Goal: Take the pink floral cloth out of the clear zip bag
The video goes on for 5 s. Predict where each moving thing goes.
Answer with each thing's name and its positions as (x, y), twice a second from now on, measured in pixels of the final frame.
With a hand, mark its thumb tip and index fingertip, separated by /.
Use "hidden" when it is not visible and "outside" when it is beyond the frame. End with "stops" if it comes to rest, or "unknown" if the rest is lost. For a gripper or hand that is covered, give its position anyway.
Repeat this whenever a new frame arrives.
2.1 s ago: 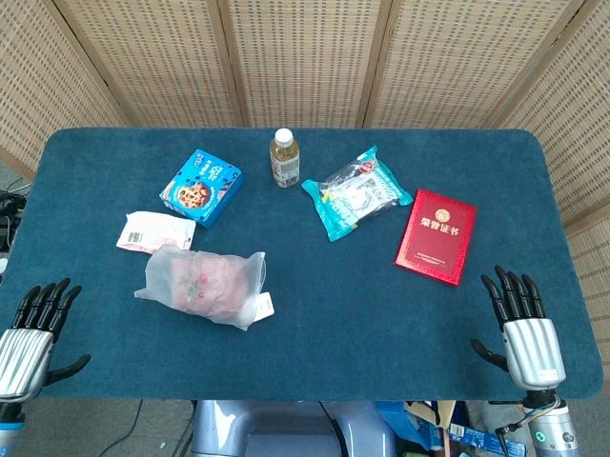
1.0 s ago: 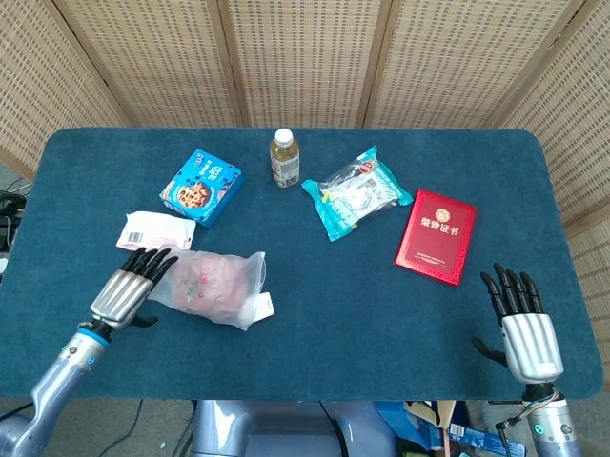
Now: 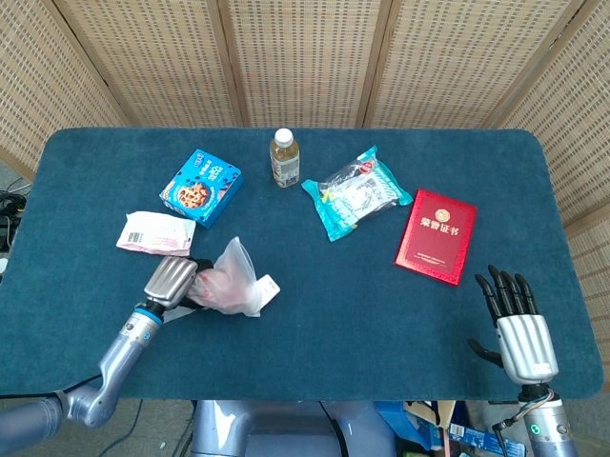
clear zip bag: (221, 285) (234, 270) (294, 282) (315, 282) (321, 286) (322, 288) (324, 286) stops
pink floral cloth: (218, 286) (226, 273) (288, 284) (307, 287) (312, 291) (313, 293) (315, 291) (319, 290) stops
left robot hand: (206, 305)/(213, 268) (211, 295)/(222, 253) (266, 303)/(285, 261) (290, 308)/(301, 263) (295, 313)/(306, 266) (295, 316)/(307, 268) (299, 314)/(310, 267) (305, 312)/(315, 265) stops
right robot hand: (469, 341)/(477, 275) (447, 343)/(450, 274) (410, 316)/(406, 253) (386, 311)/(379, 251) (374, 292)/(367, 238) (366, 286)/(361, 240) (363, 295)/(353, 247) (363, 303)/(346, 246) (364, 302)/(344, 248) (362, 297)/(341, 253) (360, 295)/(337, 255)

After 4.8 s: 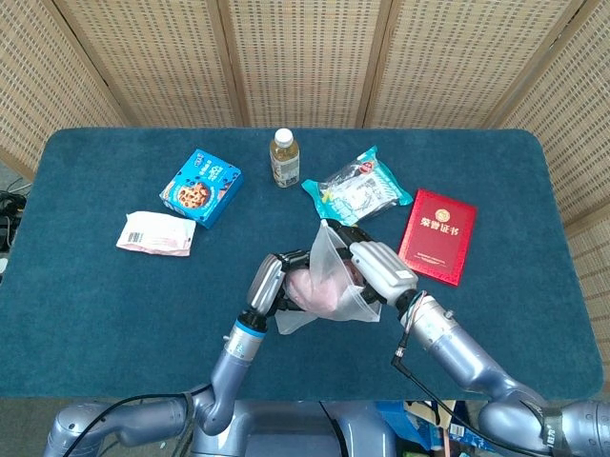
clear zip bag: (327, 285) (324, 284) (325, 285) (305, 285) (284, 273) (272, 305) (253, 308) (256, 309) (264, 308) (268, 308) (272, 307)
pink floral cloth: (321, 288) (319, 288) (319, 288) (296, 282) (275, 272) (265, 307) (246, 312) (249, 313) (257, 312) (261, 311) (264, 310)
left robot hand: (305, 308)/(315, 262) (303, 308)/(313, 261) (307, 313)/(314, 253) (282, 313)/(290, 234) (261, 305)/(262, 227) (199, 293)/(197, 224) (188, 295)/(186, 226) (180, 304)/(188, 243) (192, 314)/(212, 266) (218, 318)/(238, 281) (232, 317)/(249, 285)
right robot hand: (361, 296)/(337, 255) (358, 292)/(335, 255) (353, 299)/(332, 258) (339, 301)/(322, 258) (323, 290)/(310, 246) (295, 310)/(277, 268) (279, 313)/(263, 273) (288, 312)/(276, 276) (299, 311)/(289, 278) (303, 310)/(293, 278) (305, 310)/(294, 277)

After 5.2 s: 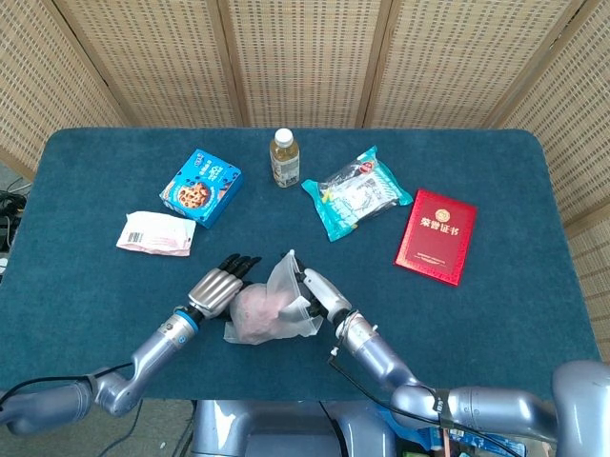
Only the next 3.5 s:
clear zip bag: (274, 307) (268, 301) (251, 288) (202, 261) (144, 230) (139, 243) (151, 259) (151, 259)
pink floral cloth: (266, 310) (263, 304) (265, 289) (289, 269) (337, 268) (336, 271) stops
left robot hand: (235, 316)/(252, 286) (226, 309)/(239, 281) (204, 292)/(214, 265) (151, 262)/(153, 236) (81, 243)/(77, 216) (70, 257)/(58, 213) (77, 295)/(52, 223) (83, 329)/(57, 258)
right robot hand: (306, 310)/(295, 277) (303, 308)/(295, 273) (302, 302)/(298, 264) (317, 278)/(317, 252) (351, 261)/(353, 238) (372, 273)/(372, 230) (419, 299)/(420, 230) (454, 326)/(461, 260)

